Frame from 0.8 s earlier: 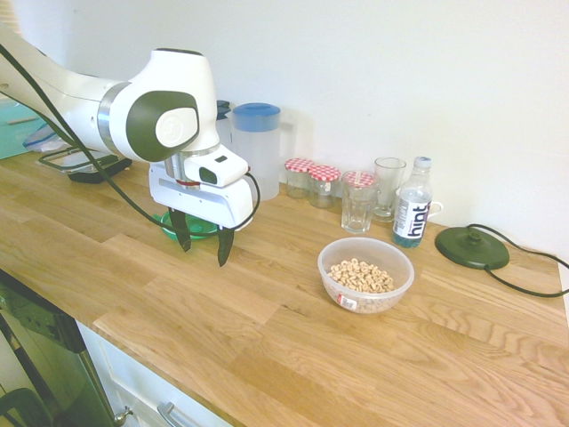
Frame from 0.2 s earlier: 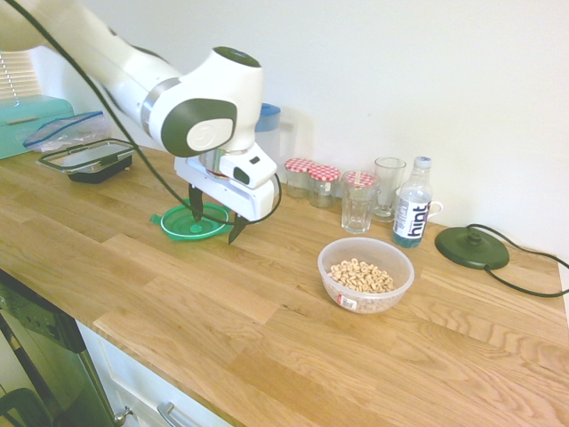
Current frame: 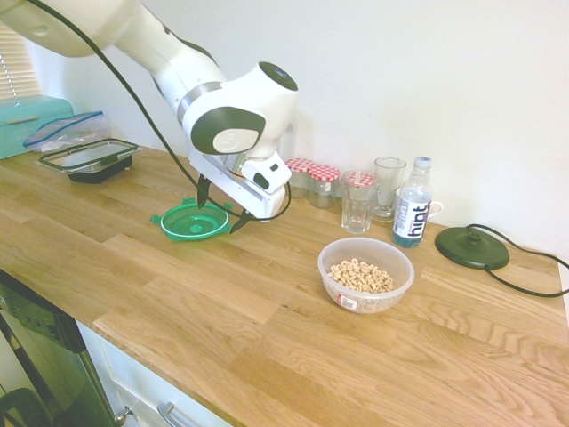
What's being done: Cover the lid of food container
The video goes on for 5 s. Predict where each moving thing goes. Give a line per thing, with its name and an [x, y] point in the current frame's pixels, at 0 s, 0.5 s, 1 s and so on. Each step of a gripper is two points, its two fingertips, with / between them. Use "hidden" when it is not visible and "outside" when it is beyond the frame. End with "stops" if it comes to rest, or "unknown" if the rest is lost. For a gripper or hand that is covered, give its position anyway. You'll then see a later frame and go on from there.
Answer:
green plastic lid: [194, 222] [194, 222] [194, 222] [192, 220] [191, 220] [189, 218] [190, 210] [198, 186] [253, 169] [329, 159] [382, 179]
gripper: [233, 231]/[206, 208] [243, 233]/[221, 208] [226, 231]/[208, 203] [218, 233]/[201, 204] [213, 236]/[202, 214] [211, 235]/[205, 224] [208, 226]/[208, 225] [222, 170]/[221, 169] [276, 181]/[274, 181] [346, 121]/[345, 122] [394, 156]/[393, 157]

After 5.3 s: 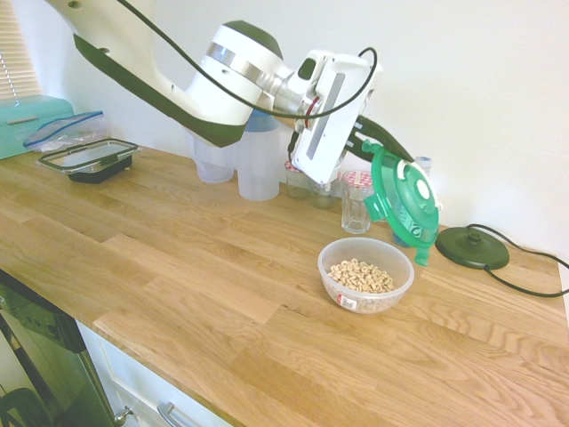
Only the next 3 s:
green plastic lid: [405, 198] [394, 227] [386, 241] [383, 244] [381, 241] [377, 241] [373, 243]
gripper: [404, 156]/[404, 158] [392, 191]/[391, 193] [381, 202]/[381, 204] [380, 204]/[379, 205] [378, 202]/[378, 204] [372, 203]/[371, 205] [365, 206]/[364, 207]

